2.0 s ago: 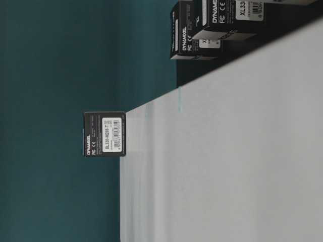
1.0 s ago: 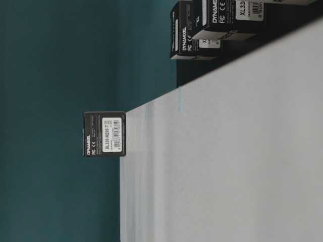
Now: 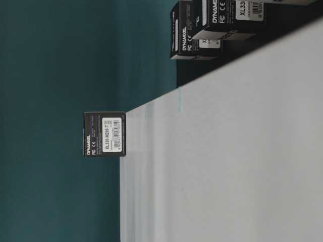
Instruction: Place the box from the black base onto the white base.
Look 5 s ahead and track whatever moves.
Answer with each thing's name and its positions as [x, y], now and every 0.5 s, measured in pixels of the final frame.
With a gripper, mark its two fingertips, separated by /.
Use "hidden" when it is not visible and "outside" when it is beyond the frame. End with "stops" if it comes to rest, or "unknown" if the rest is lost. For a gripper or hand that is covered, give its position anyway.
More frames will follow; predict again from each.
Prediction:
black Dynamixel box: [196, 30] [196, 30] [196, 30] [196, 31] [195, 33] [195, 33] [196, 31] [152, 30] [107, 62] [73, 93] [84, 119]
black robot gripper: outside outside [193, 4]/[207, 0] [194, 11]/[208, 2] [198, 23]/[212, 11] [199, 38]/[214, 25] [203, 31]/[212, 27] [162, 31]/[168, 28] [120, 63]/[123, 61] [87, 94]/[88, 93] [97, 117]/[99, 117]

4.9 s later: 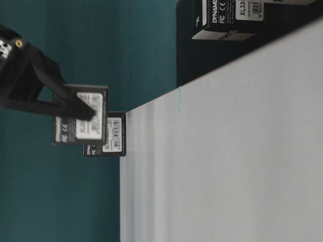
black Dynamixel box: [81, 115] [96, 133] [106, 138] stops
black robot gripper: [94, 113]/[96, 114] [110, 130]/[113, 132] [119, 135]/[122, 137] [120, 133]/[126, 135] [117, 137]/[124, 145] [75, 140]/[68, 153] [63, 105]/[49, 111] [59, 61]/[52, 65] [51, 21]/[45, 25] [43, 11]/[35, 15] [42, 9]/[34, 14]

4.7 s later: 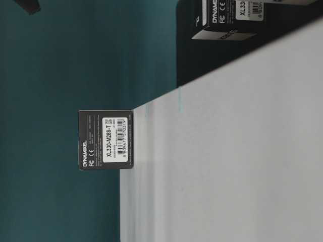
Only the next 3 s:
black robot gripper: [40, 9]/[32, 14] [43, 9]/[35, 14] [46, 9]/[38, 14] [48, 9]/[41, 14] outside outside outside

